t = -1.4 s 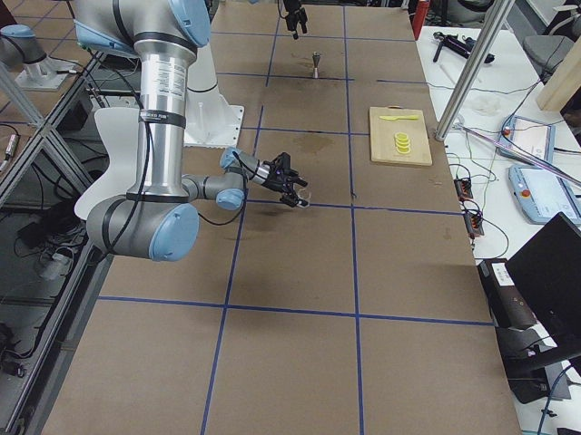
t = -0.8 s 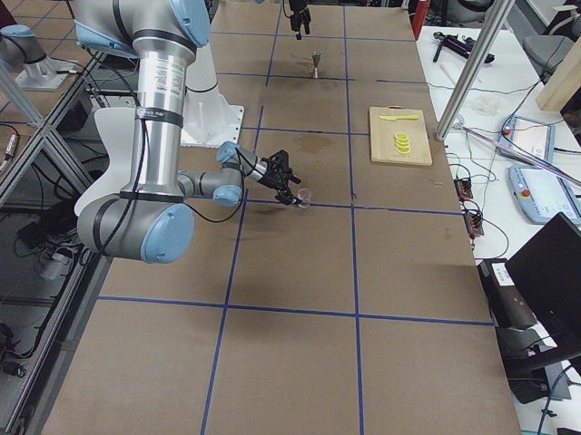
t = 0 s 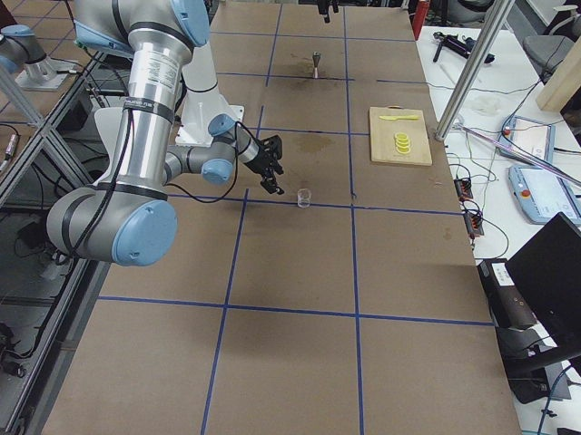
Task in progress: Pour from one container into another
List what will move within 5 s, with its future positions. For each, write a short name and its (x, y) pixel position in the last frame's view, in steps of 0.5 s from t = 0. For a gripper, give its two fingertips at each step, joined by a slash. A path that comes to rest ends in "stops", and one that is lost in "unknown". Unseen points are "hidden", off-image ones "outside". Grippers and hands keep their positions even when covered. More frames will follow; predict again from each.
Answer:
robot's left gripper: (336, 16)/(328, 25) (348, 16)/(340, 26) (357, 12)/(349, 23) outside/(359, 8) outside outside outside/(331, 3) outside/(326, 4) stops
robot's right gripper: (283, 175)/(283, 194) (282, 171)/(281, 188) (299, 160)/(301, 176) (325, 169)/(332, 188) (340, 203)/(351, 229) (338, 227)/(348, 255) (341, 239)/(349, 268) (343, 241)/(348, 272) (342, 253)/(346, 284) (345, 265)/(348, 296) (346, 266)/(348, 298)

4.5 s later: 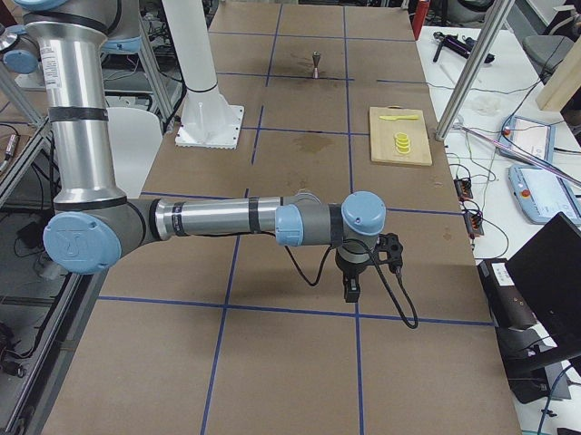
robot's right gripper: (345, 265)/(348, 296) (346, 266)/(348, 298) (341, 271)/(343, 304) (342, 274)/(342, 306) (342, 277)/(341, 310) (342, 276)/(342, 309) (343, 275)/(343, 308) stops

